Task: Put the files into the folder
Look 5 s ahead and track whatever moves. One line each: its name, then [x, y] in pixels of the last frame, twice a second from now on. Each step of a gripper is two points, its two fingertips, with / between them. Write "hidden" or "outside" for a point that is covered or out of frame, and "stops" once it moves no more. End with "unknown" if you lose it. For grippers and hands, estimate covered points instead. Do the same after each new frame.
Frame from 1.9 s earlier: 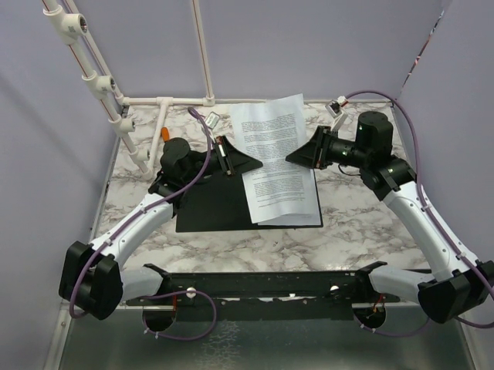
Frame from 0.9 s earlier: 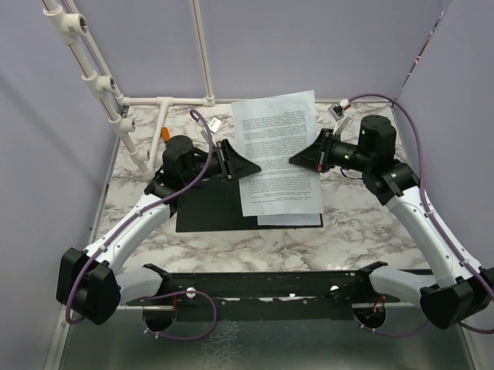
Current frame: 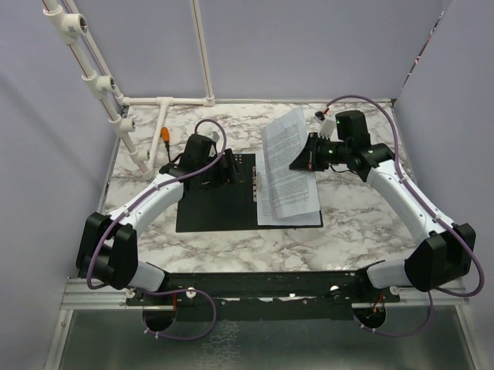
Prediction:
printed paper sheet: [289, 167] [287, 173] [286, 182] [286, 187] stops
robot's left gripper: [224, 184]/[244, 179] [217, 195]/[240, 188] [215, 197]/[238, 191] [214, 199]/[237, 193] [214, 199]/[237, 193] [214, 198]/[237, 193] [214, 198]/[237, 193] [214, 198]/[237, 193] [213, 198]/[236, 193] [202, 188]/[227, 184] [195, 187]/[221, 185]
robot's right gripper: [291, 166]/[291, 166] [291, 168]/[291, 168] [293, 178]/[293, 178] [297, 185]/[297, 185] [297, 188]/[297, 188] [295, 185]/[295, 185] [293, 185]/[296, 186] [296, 181]/[306, 186] [307, 173]/[320, 177] [283, 166]/[296, 167] [263, 175]/[275, 176]

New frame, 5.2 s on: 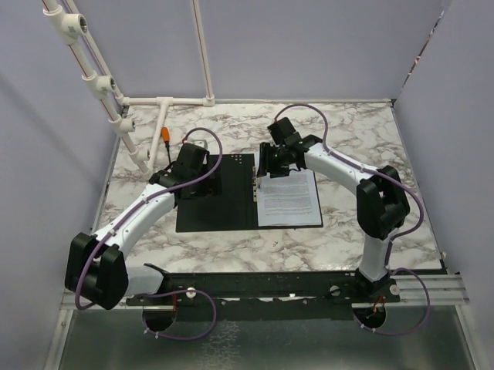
printed paper sheet: [287, 188] [287, 188] [287, 188] [287, 188] [291, 190] [296, 193] stops
grey folder with black interior: [249, 192] [249, 192] [249, 192] [249, 192] [254, 196] [259, 202] [260, 205] stops
robot's left gripper: [195, 190]/[221, 188] [194, 191]/[220, 191] [194, 191]/[220, 191] [194, 191]/[220, 191] [196, 191]/[222, 191] [206, 200]/[231, 199] [215, 206]/[240, 204] [217, 209]/[242, 206] [218, 210]/[242, 207] [218, 210]/[242, 207] [214, 213]/[239, 210]
robot's right gripper: [258, 176]/[269, 177] [255, 180]/[263, 181] [256, 184]/[261, 185] [259, 184]/[259, 185] [265, 191]/[266, 191] [269, 196]/[270, 195] [271, 199]/[271, 199] [270, 200]/[272, 200] [269, 202]/[273, 201] [270, 197]/[274, 196] [269, 185]/[273, 184]

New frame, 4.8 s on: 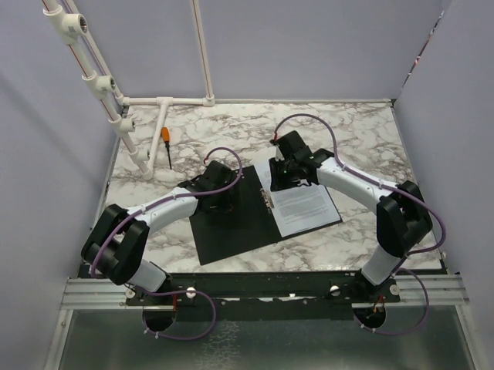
robot's left gripper: [217, 210]/[241, 207] [212, 215]/[237, 213] [205, 225]/[231, 223] stops
robot's right gripper: [271, 190]/[276, 188] [264, 186]/[268, 185] [261, 194]/[266, 193] [261, 196]/[266, 194] [264, 197]/[267, 196] [267, 197]/[267, 197] [270, 206]/[270, 206] [277, 217]/[277, 217] [272, 212]/[272, 212] [262, 192]/[264, 191] [259, 193]/[262, 192]

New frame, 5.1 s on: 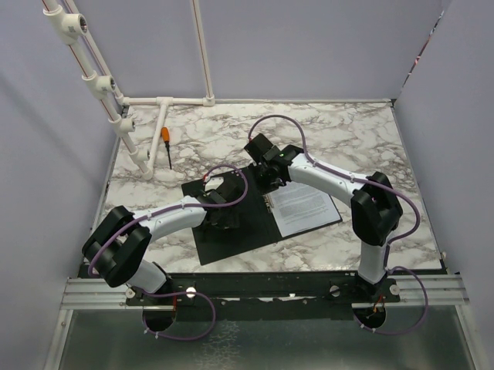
robot's left gripper: [206, 228]/[232, 226] [206, 228]/[232, 226] [206, 228]/[232, 226] [206, 228]/[232, 225] [206, 228]/[232, 225] [206, 228]/[232, 225] [206, 228]/[232, 225] [209, 220]/[235, 218] [202, 206]/[230, 203] [198, 203]/[226, 199] [197, 202]/[225, 199]
robot's right gripper: [260, 194]/[263, 193] [263, 196]/[264, 195] [267, 200]/[267, 200] [270, 206]/[270, 206] [271, 209]/[271, 209] [269, 210]/[269, 210] [264, 195]/[269, 194] [262, 194]/[267, 192] [262, 198]/[267, 197] [264, 200]/[267, 199] [266, 199]/[266, 199]

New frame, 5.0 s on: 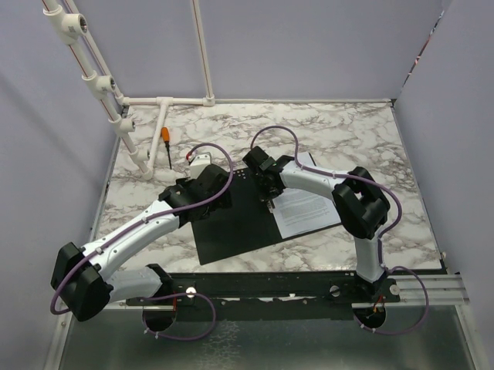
printed paper sheet: [298, 195] [301, 192] [318, 176] [329, 174] [324, 175] [316, 189] [304, 204] [281, 215] [269, 215] [256, 216] [252, 216]
grey folder with black interior: [261, 207] [262, 203] [276, 184] [286, 179] [281, 181] [276, 191] [267, 203] [249, 211] [241, 210] [231, 210] [229, 210]
robot's left gripper: [196, 202]/[224, 198] [182, 202]/[209, 193] [182, 196]/[206, 184] [207, 195]/[223, 182] [221, 186]/[225, 182] [223, 187]/[223, 187] [215, 190]/[215, 190] [204, 198]/[204, 198] [200, 194]/[200, 194] [194, 190]/[194, 190] [191, 190]/[191, 190]
robot's right gripper: [266, 199]/[266, 199] [268, 194]/[268, 194] [287, 176]/[287, 176] [296, 172]/[296, 172] [294, 173]/[294, 173] [292, 183]/[292, 183] [272, 200]/[272, 200] [257, 201]/[262, 201] [270, 194]/[285, 192] [288, 209]/[307, 209] [274, 212]/[291, 216]

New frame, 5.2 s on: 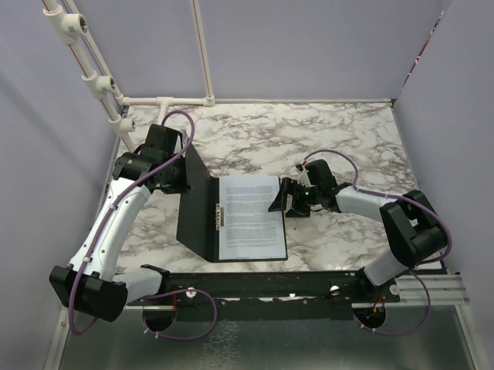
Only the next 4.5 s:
grey folder with black interior: [228, 210] [233, 210] [238, 210] [243, 214] [246, 217] [246, 218] [246, 218] [246, 218] [249, 216] [259, 210]
robot's left gripper: [191, 190]/[191, 190] [196, 187]/[209, 185] [212, 183]/[233, 179] [228, 189]/[244, 182] [234, 187]/[250, 182] [214, 185]/[237, 180] [202, 214]/[226, 208] [205, 224]/[228, 218] [215, 222]/[237, 216] [225, 215]/[247, 209]
robot's right gripper: [270, 210]/[285, 215] [266, 209]/[281, 215] [267, 210]/[282, 216] [272, 212]/[287, 219] [290, 211]/[309, 216] [295, 200]/[314, 203] [281, 206]/[298, 209] [274, 214]/[289, 219] [270, 211]/[284, 217] [276, 204]/[293, 209]

